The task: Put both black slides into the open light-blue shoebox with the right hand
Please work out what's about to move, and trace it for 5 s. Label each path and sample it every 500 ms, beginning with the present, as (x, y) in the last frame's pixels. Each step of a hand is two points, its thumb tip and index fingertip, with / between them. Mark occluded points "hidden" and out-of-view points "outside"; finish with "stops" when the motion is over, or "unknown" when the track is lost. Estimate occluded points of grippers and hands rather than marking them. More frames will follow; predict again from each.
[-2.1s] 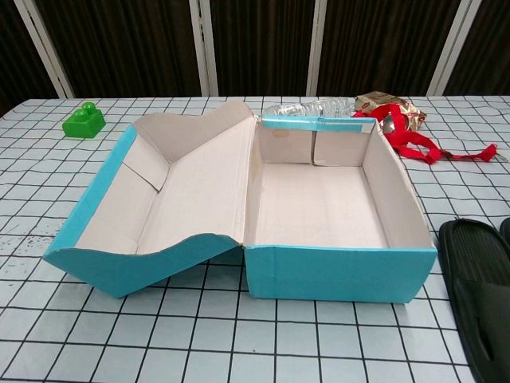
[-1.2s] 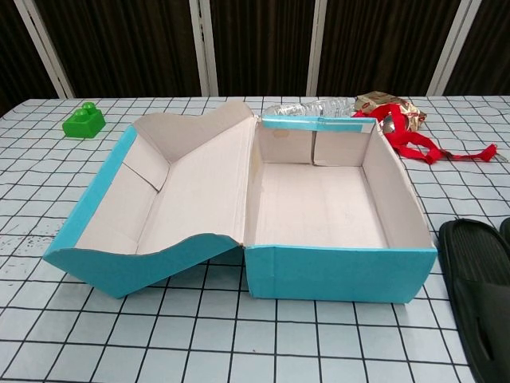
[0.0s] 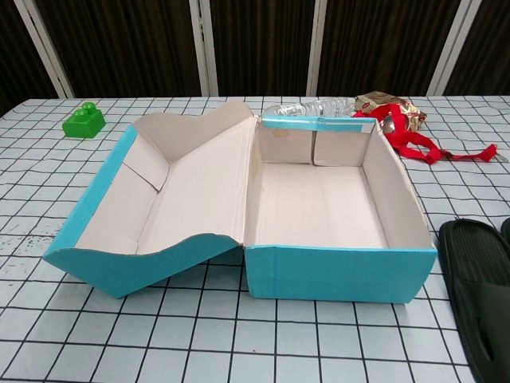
black slide: (508, 231) (508, 231) (508, 231) (506, 230) (504, 226) (503, 230) (503, 215) (495, 168) (453, 103) (383, 80) (334, 118)
right robot hand: outside outside outside outside outside outside outside outside (441, 50)/(446, 16) (396, 56)/(402, 22) (347, 98)/(350, 60)

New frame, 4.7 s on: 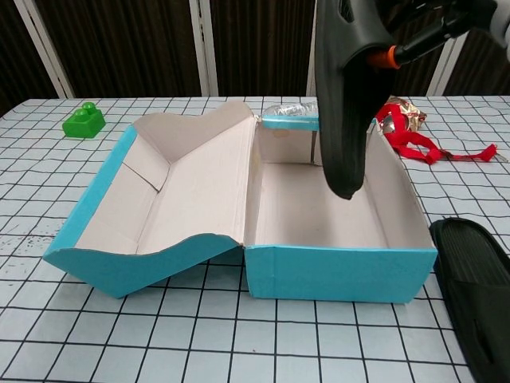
black slide: (352, 83) (322, 142) (315, 160) (303, 178) (288, 194) (290, 209) (293, 213) (287, 218) (288, 210) (292, 204) (291, 207)
light-blue shoebox: (243, 203) (243, 203) (243, 205) (243, 207) (242, 211) (242, 220) (240, 224) (231, 230) (237, 222) (241, 214) (238, 218)
right robot hand: (367, 60)/(373, 26) (335, 123)/(335, 84) (327, 145)/(326, 106) (313, 165)/(313, 127) (297, 181)/(297, 145) (297, 203)/(296, 162) (297, 212)/(295, 169) (289, 206)/(283, 167) (289, 194)/(284, 160) stops

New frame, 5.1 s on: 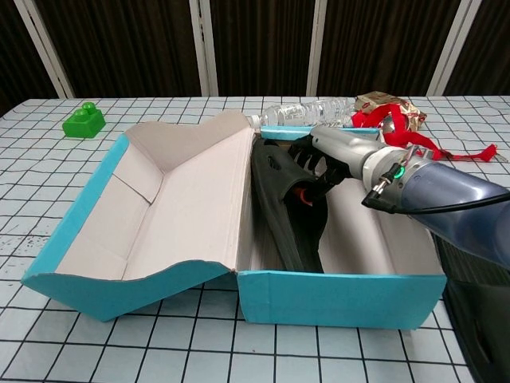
right robot hand: (292, 193)/(287, 158) (298, 205)/(286, 149) (301, 207)/(287, 146) (303, 205)/(287, 142) (308, 195)/(292, 125) (320, 188)/(300, 116) outside outside outside outside outside

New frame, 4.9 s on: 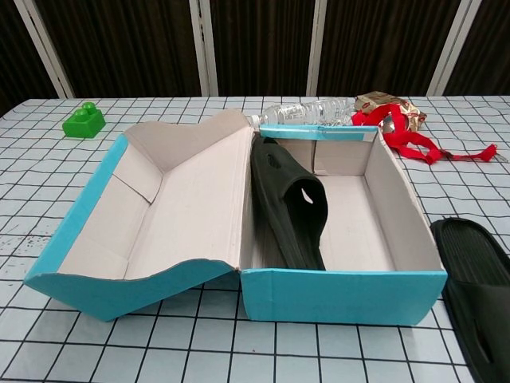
black slide: (480, 301) (480, 301) (480, 301) (479, 297) (479, 297) (479, 298) (478, 294) (486, 269) (484, 190) (420, 120) (304, 124)
right robot hand: outside outside outside (508, 351)/(484, 260) (508, 348)/(483, 275) (508, 347)/(479, 281) (508, 342)/(484, 278) outside outside outside (321, 140)/(317, 61)

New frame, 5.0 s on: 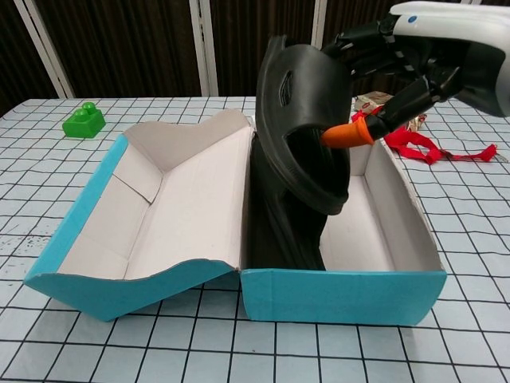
black slide: (304, 124) (307, 159) (309, 177) (309, 187) (310, 201) (320, 205) (332, 207) (339, 209) (346, 209) (351, 210) (355, 210)
light-blue shoebox: (238, 218) (238, 218) (238, 218) (237, 218) (237, 218) (237, 218) (240, 217) (241, 218) (247, 220) (252, 223) (254, 227)
right robot hand: (321, 140)/(317, 61) (318, 162)/(323, 101) (314, 172)/(323, 123) (309, 182)/(318, 137) (308, 203)/(323, 154) (323, 223)/(338, 172) (338, 240)/(349, 184) (346, 251)/(355, 191) (355, 253)/(361, 191) (364, 255)/(366, 191) (370, 255)/(367, 185)

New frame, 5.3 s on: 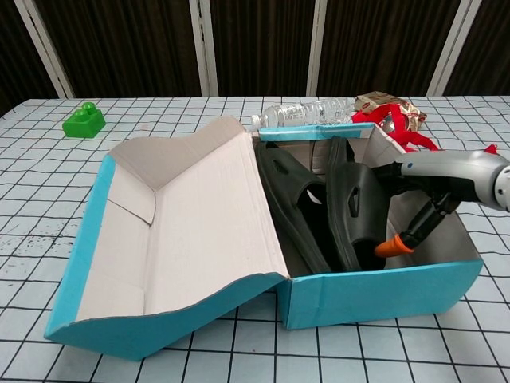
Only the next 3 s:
black slide: (301, 209) (306, 207) (312, 205) (320, 206) stops
black slide: (356, 208) (362, 204) (368, 203) (380, 204) stops
light-blue shoebox: (255, 228) (261, 227) (267, 227) (277, 226) stops
right robot hand: (375, 251)/(367, 176) (382, 244)/(367, 165) (392, 243)/(370, 160) (421, 234)/(380, 147) (422, 171)/(388, 92) outside outside

